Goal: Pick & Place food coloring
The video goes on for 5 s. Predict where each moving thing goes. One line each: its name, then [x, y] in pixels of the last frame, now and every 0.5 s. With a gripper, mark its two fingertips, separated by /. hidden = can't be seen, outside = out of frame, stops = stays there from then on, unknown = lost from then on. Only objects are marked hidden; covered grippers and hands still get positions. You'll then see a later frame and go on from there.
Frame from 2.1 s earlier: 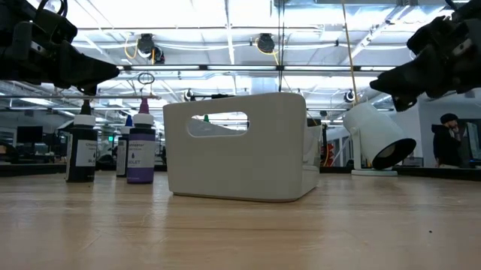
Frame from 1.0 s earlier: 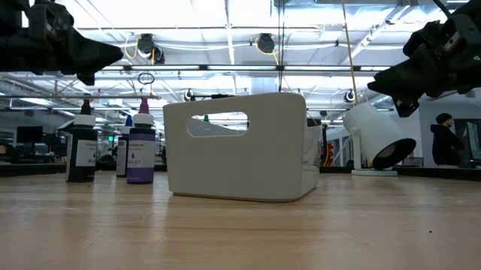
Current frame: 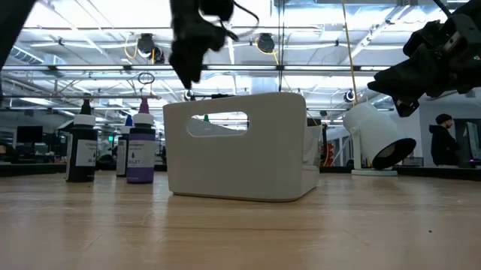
green food coloring bottle: [207, 147] [207, 147] [207, 147] hidden hidden hidden hidden [214, 33] [225, 55] [232, 88] [228, 117]
robot's left gripper: [189, 91]/[196, 85] [202, 113]/[206, 108] [209, 112]/[210, 111] [209, 133]/[206, 134] [207, 139]/[205, 141] [207, 139]/[205, 141] [212, 138]/[211, 139] [210, 48]/[210, 46] [231, 26]/[227, 21] [234, 75]/[230, 73] [227, 101]/[222, 99]

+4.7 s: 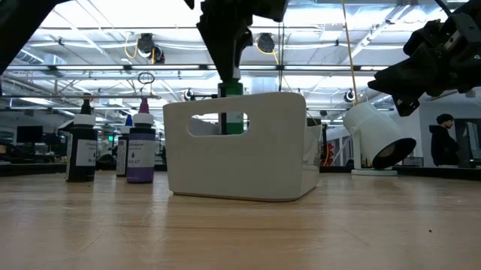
green food coloring bottle: [231, 102] [228, 124] [233, 132] [238, 132] [237, 134] [234, 137] [230, 139] stops
robot's left gripper: [230, 86]/[226, 84] [226, 110]/[221, 108] [231, 116]/[227, 113] [238, 115]/[233, 112] [239, 115]/[234, 113] [239, 116]/[234, 113] [231, 130]/[227, 128] [232, 135]/[221, 129] [235, 107]/[226, 101] [177, 64]/[175, 56] [149, 117]/[146, 116]

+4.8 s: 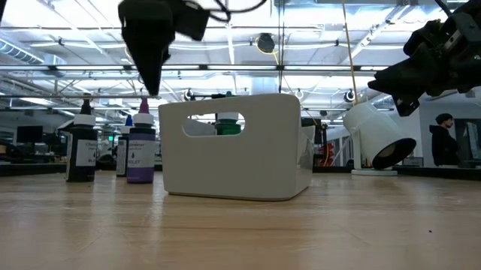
violet food coloring bottle: [141, 143] [141, 143] [141, 143] [141, 143] [141, 143] [141, 143] [173, 78] [199, 34] [208, 69] [204, 120] [203, 129]
robot's left gripper: [159, 97]/[157, 95] [146, 135]/[144, 136] [150, 136]/[148, 137] [150, 134]/[147, 132] [150, 133]/[147, 131] [149, 131]/[147, 130] [181, 25]/[180, 16] [207, 24]/[201, 13] [216, 57]/[210, 49] [213, 104]/[207, 99] [215, 119]/[209, 115]

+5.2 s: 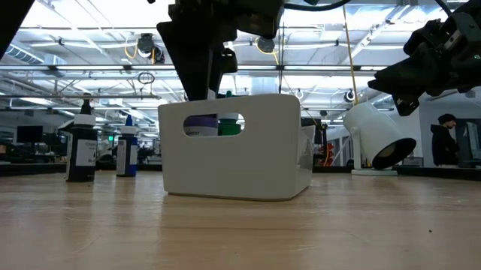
blue food coloring bottle: [127, 148] [127, 148] [127, 148] [127, 148] [127, 148] [127, 148] [127, 148] [127, 148] [133, 139] [143, 125] [177, 66]
robot's left gripper: [215, 120]/[209, 115] [220, 123]/[210, 114] [218, 64]/[209, 46] [165, 50]/[169, 44] [140, 106]/[149, 105] [128, 130]/[137, 130] [123, 137]/[132, 138] [126, 140]/[136, 140] [126, 140]/[135, 140] [128, 140]/[132, 140] [176, 59]/[180, 54]

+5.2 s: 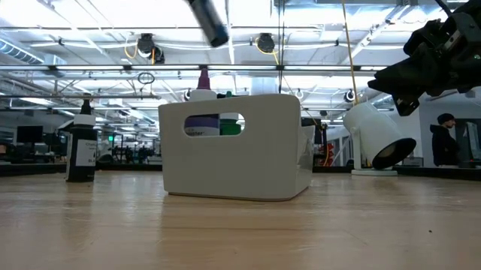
violet food coloring bottle: [203, 133] [203, 133] [203, 133] [208, 133] [210, 133] [210, 133] [212, 134] [216, 134] stops
blue food coloring bottle: [206, 14] [234, 53] [238, 65] hidden hidden hidden hidden hidden hidden hidden hidden
white plastic basket: [236, 148] [236, 148] [236, 148] [238, 148] [239, 149] [239, 149] [240, 149] [244, 149] stops
robot's left gripper: [198, 11]/[201, 2] [232, 42]/[233, 35] [237, 56]/[239, 51] [229, 101]/[230, 99] [226, 123]/[227, 120] [231, 123]/[231, 121] [225, 134]/[226, 133] [222, 137]/[225, 133] [234, 112]/[237, 104] [204, 90]/[206, 84] [157, 41]/[163, 34]

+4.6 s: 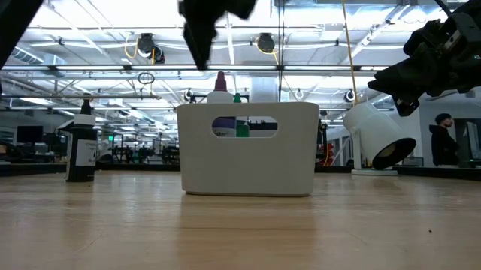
black food coloring bottle: [83, 143] [83, 143] [83, 143] [83, 143] [83, 143] [100, 138] [137, 109] [204, 26] [219, 38] [208, 62] [204, 88]
robot's left gripper: [202, 77]/[204, 70] [136, 52]/[141, 47] [99, 100]/[106, 102] [85, 125]/[92, 128] [81, 128]/[87, 133] [88, 130]/[91, 132] [132, 104]/[135, 102] [202, 6]/outside [224, 29]/[224, 19] [209, 46]/[210, 40] [202, 71]/[202, 66]

